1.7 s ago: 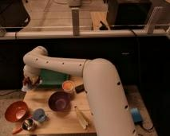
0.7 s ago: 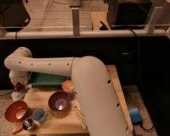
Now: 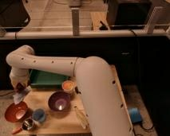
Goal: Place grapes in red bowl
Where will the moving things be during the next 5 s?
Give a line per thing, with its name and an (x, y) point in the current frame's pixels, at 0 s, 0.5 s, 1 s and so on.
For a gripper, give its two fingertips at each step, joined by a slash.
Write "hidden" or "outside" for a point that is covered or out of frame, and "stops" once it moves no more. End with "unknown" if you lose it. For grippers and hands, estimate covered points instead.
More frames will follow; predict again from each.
bunch of red grapes: (20, 87) (16, 93) (11, 99) (14, 101) (16, 102) (20, 107) stops
crumpled white cloth: (21, 95) (17, 101) (12, 107) (15, 108) (18, 110) stops
robot's right gripper: (17, 89)/(15, 89) (7, 95)/(5, 95) (6, 101)/(4, 101) (14, 103)/outside (21, 102)/outside (21, 103)/(1, 106) (25, 103)/(3, 106) (27, 103)/(6, 105) stops

